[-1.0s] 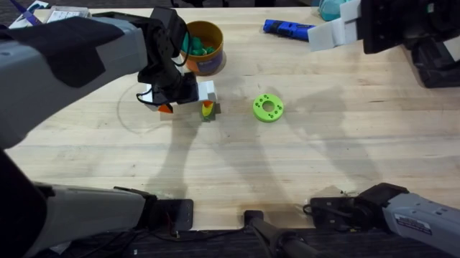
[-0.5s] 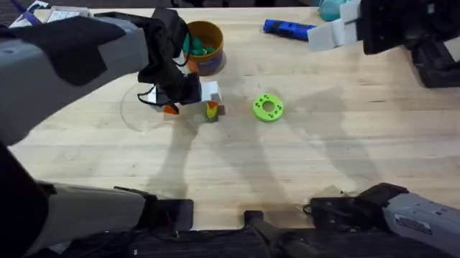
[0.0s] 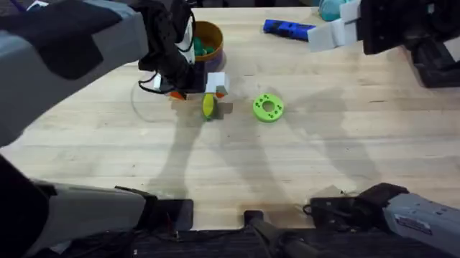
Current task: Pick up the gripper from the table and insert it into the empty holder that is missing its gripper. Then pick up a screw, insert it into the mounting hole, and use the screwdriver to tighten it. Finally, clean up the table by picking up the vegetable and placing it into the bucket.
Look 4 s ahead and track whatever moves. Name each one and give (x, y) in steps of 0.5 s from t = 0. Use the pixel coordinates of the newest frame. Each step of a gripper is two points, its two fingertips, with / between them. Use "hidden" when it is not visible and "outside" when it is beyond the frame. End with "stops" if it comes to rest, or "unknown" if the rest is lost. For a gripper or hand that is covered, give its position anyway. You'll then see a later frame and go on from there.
yellow and green toy corn: (208, 108) (206, 109) (205, 91) (214, 46) (197, 37) (207, 41) (211, 42) stops
left gripper: (184, 100)/(219, 97) (195, 106)/(217, 106) (203, 86)/(210, 88) (211, 39)/(219, 40) (193, 29)/(201, 30) (184, 35)/(213, 35) (178, 29)/(203, 32) (173, 36)/(182, 45) (168, 47)/(173, 59)
right gripper: (316, 47)/(314, 35) (314, 48)/(312, 37) (310, 50)/(309, 39) (308, 51)/(306, 41) (308, 52)/(305, 41) (310, 59)/(308, 49) stops

